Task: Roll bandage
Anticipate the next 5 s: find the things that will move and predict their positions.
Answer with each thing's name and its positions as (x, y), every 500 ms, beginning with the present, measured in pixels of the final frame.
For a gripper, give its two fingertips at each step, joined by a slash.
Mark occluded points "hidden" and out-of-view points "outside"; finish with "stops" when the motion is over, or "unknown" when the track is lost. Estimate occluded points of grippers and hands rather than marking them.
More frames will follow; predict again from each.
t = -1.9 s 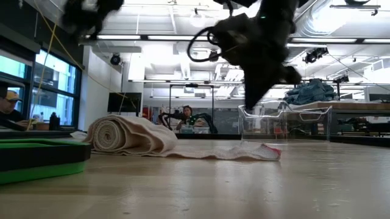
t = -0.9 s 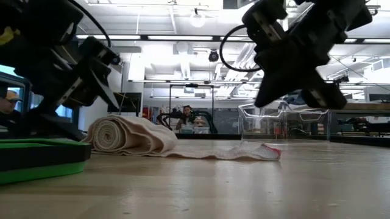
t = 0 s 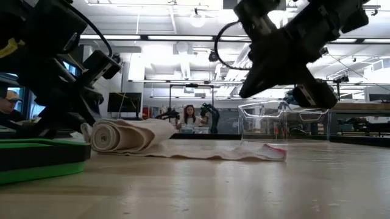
beige elastic bandage: (157, 141) (157, 141) (161, 139) (162, 135) (164, 133) (165, 136) (166, 139) stops
robot's left gripper: (104, 144)/(106, 142) (103, 135)/(104, 135) (110, 128)/(110, 128) (122, 111)/(123, 109) (126, 106)/(131, 99) (130, 117)/(139, 104) (146, 118)/(155, 104) (173, 134)/(184, 117) (183, 79)/(190, 61) (85, 129)/(96, 116) (105, 148)/(122, 128)
robot's right gripper: (241, 100)/(241, 100) (258, 144)/(258, 144) (247, 161)/(247, 161) (249, 162)/(249, 162) (249, 163)/(249, 163) (249, 163)/(249, 163) (249, 163)/(249, 163) (249, 163)/(249, 163) (248, 163)/(248, 163) (247, 163)/(247, 163) (240, 160)/(240, 160)

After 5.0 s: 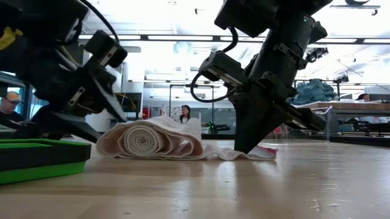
beige elastic bandage: (166, 141) (172, 141) (174, 141) (174, 141) (179, 140) (183, 136) (186, 135) (190, 134) (193, 133) (199, 133) (214, 134)
robot's left gripper: (105, 148)/(122, 128) (110, 157)/(130, 135) (118, 155)/(118, 154) (121, 132)/(121, 132) (128, 118)/(128, 118) (147, 105)/(147, 105) (156, 101)/(156, 101) (157, 100)/(157, 100) (183, 103)/(183, 103) (196, 105)/(197, 103) (223, 106)/(225, 104)
robot's right gripper: (240, 160)/(240, 160) (239, 159)/(239, 159) (237, 158)/(237, 158) (245, 141)/(245, 141) (265, 147)/(265, 147) (264, 153)/(264, 153) (253, 155)/(253, 155) (267, 150)/(267, 150) (256, 131)/(256, 131) (258, 127)/(258, 127) (261, 126)/(261, 126)

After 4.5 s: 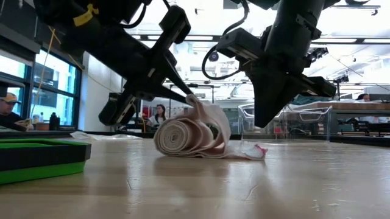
beige elastic bandage: (199, 133) (214, 134) (222, 140) (223, 141) (225, 141) (227, 142) (228, 142) (232, 142) stops
robot's left gripper: (196, 105)/(197, 103) (223, 106)/(225, 104) (223, 103)/(229, 90) (217, 84)/(226, 57) (156, 112)/(168, 91) (159, 111)/(171, 90) (168, 104)/(177, 84) (168, 102)/(178, 82) (165, 72)/(170, 57) (92, 107)/(106, 100) (88, 128)/(99, 120)
robot's right gripper: (258, 127)/(258, 127) (261, 126)/(261, 126) (268, 119)/(268, 119) (272, 112)/(272, 112) (250, 116)/(250, 116) (258, 153)/(258, 153) (267, 123)/(267, 123) (268, 152)/(268, 152) (258, 87)/(258, 87) (261, 89)/(261, 89) (247, 91)/(247, 91)

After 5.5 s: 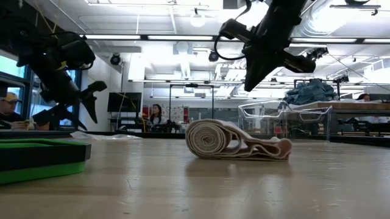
clear plastic bag: (105, 136) (105, 136) (105, 136) (108, 136) (125, 125) (141, 100) (140, 79) (169, 70) (198, 60) (217, 54) (218, 50)
robot's left gripper: (87, 130)/(96, 124) (84, 130)/(93, 124) (79, 136)/(89, 131) (87, 139)/(95, 134) (103, 132)/(104, 131) (125, 84)/(125, 84) (131, 48)/(131, 48) (168, 45)/(168, 45) (194, 32)/(194, 32) (199, 32)/(199, 32) (204, 27)/(204, 27)
robot's right gripper: (246, 91)/(246, 91) (246, 91)/(246, 91) (246, 91)/(246, 91) (246, 91)/(246, 91) (246, 91)/(246, 91) (229, 62)/(229, 62) (204, 21)/(208, 31) (205, 5)/(210, 18) (207, 11)/(213, 24) (205, 9)/(211, 23) (208, 20)/(213, 29)

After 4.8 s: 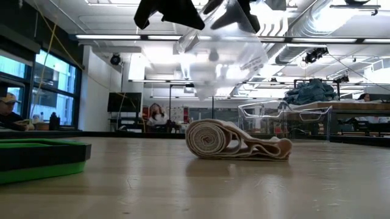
clear plastic bag: (220, 52) (216, 48) (210, 46) (203, 44) (197, 48) (191, 53) (185, 58) (166, 75) (147, 96) (158, 99) (186, 92)
robot's left gripper: (203, 27)/(203, 27) (207, 22)/(207, 22) (193, 32)/(193, 32) (189, 34)/(189, 34) (191, 29)/(191, 29) (191, 26)/(191, 26) (175, 38)/(175, 38) (142, 54)/(142, 54) (139, 80)/(139, 80) (173, 70)/(173, 70) (179, 69)/(179, 69)
robot's right gripper: (205, 14)/(212, 27) (219, 34)/(219, 34) (231, 45)/(231, 45) (222, 37)/(222, 37) (225, 36)/(225, 36) (210, 32)/(211, 32) (205, 27)/(211, 35) (215, 31)/(221, 39) (243, 54)/(251, 65) (211, 42)/(223, 58) (200, 40)/(212, 56)

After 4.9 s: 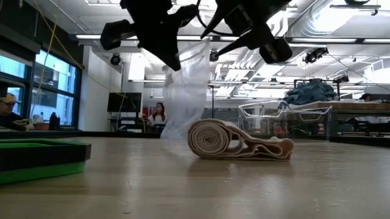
clear plastic bag: (186, 92) (187, 92) (186, 93) (182, 94) (176, 94) (175, 96) (175, 97) (175, 97) (178, 97) stops
robot's left gripper: (179, 69)/(179, 69) (176, 69)/(176, 69) (180, 67)/(180, 67) (188, 59)/(188, 59) (175, 45)/(173, 44) (161, 43)/(152, 39) (178, 46)/(162, 45) (177, 43)/(157, 41) (168, 58)/(147, 58) (174, 56)/(156, 58) (180, 51)/(162, 52)
robot's right gripper: (202, 41)/(214, 57) (196, 42)/(207, 58) (199, 52)/(212, 66) (210, 66)/(211, 67) (211, 66)/(211, 66) (211, 68)/(211, 68) (210, 68)/(210, 68) (206, 66)/(206, 66) (205, 66)/(205, 66) stops

